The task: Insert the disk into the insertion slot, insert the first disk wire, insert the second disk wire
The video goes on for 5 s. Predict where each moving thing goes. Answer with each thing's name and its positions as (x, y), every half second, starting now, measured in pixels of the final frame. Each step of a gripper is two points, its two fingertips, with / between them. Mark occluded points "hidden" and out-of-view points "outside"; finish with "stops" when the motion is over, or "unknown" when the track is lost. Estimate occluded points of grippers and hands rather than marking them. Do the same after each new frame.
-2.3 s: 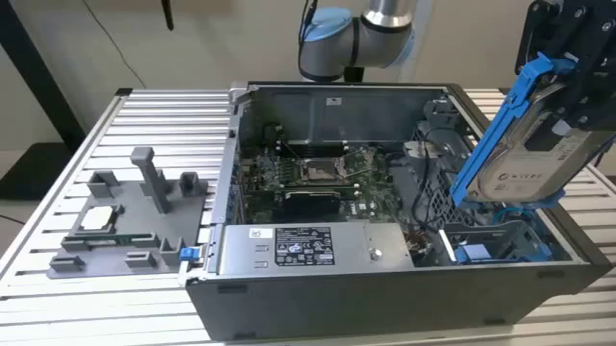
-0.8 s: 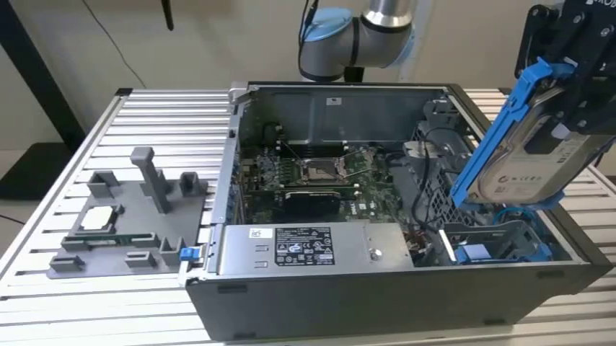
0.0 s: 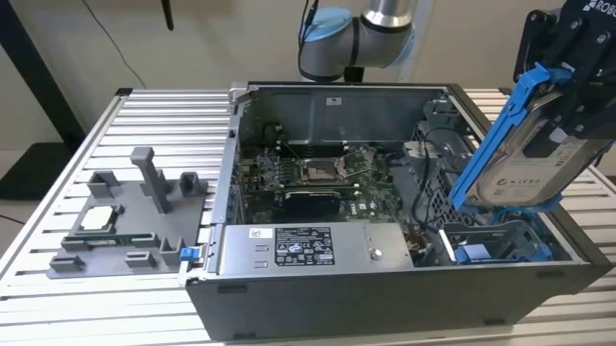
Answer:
hard disk in blue caddy: (534, 147) (532, 152) (530, 157) (530, 161) (530, 166) (530, 171) (529, 175) (527, 179) (523, 184) (519, 189) (516, 194)
gripper: (528, 145)/(528, 145) (526, 149)/(526, 149) (526, 153)/(526, 153) (526, 157)/(526, 157) (526, 161)/(526, 161) (527, 166)/(527, 166) (526, 170)/(526, 170) (524, 174)/(524, 174) (522, 178)/(522, 178) (518, 183)/(518, 183) (515, 188)/(515, 188)

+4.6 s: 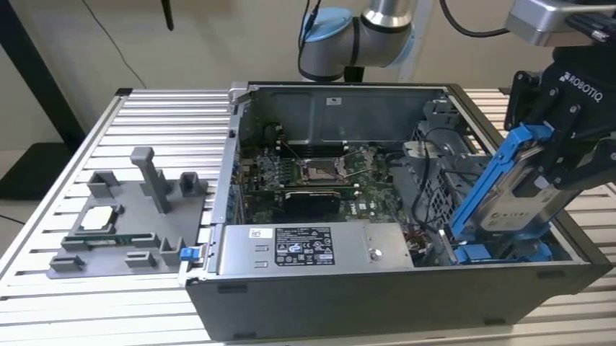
hard disk in blue caddy: (518, 190) (515, 194) (512, 198) (509, 202) (506, 206) (503, 211) (500, 215) (499, 218) (490, 234) (477, 258) (477, 258)
gripper: (518, 184)/(518, 184) (515, 189)/(515, 189) (512, 192)/(512, 192) (508, 196)/(508, 196) (504, 201)/(504, 201) (500, 206)/(500, 206) (496, 211)/(496, 211) (495, 213)/(495, 213) (482, 178)/(523, 237) (483, 177)/(524, 236) (486, 171)/(529, 230)

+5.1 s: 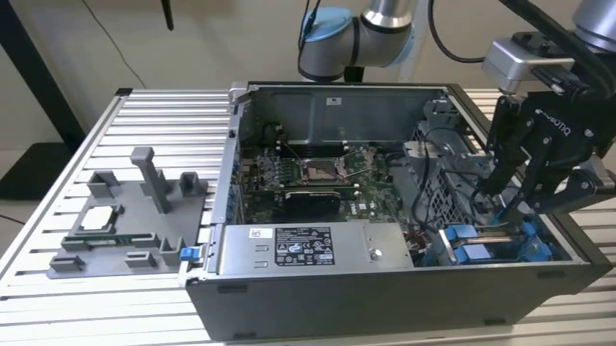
gripper: (487, 170)/(530, 229) (486, 164)/(529, 223) (482, 158)/(524, 215) (479, 153)/(519, 208) (476, 149)/(514, 202) (478, 149)/(517, 202) (478, 151)/(516, 204) (477, 151)/(515, 203) (475, 149)/(511, 201) stops

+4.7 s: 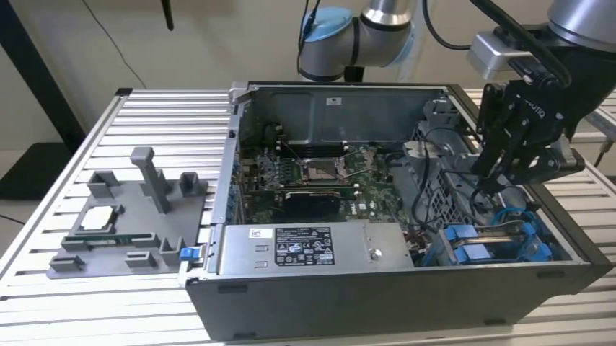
gripper: (475, 148)/(510, 200) (475, 147)/(511, 199) (476, 146)/(513, 198) (477, 146)/(516, 198) (477, 146)/(516, 198) (476, 146)/(515, 198) (488, 177)/(488, 177) (488, 177)/(488, 177) (488, 178)/(488, 178) (491, 180)/(491, 180) (492, 183)/(492, 183)

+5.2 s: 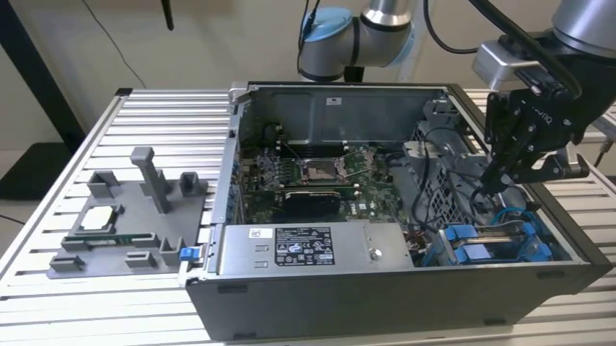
gripper: (493, 184)/(493, 184) (494, 187)/(494, 187) (497, 190)/(497, 190) (500, 193)/(500, 193) (504, 195)/(504, 195) (507, 198)/(507, 198) (508, 201)/(508, 201) (506, 202)/(506, 202) (504, 206)/(504, 206) (504, 209)/(504, 209) (507, 210)/(507, 210)

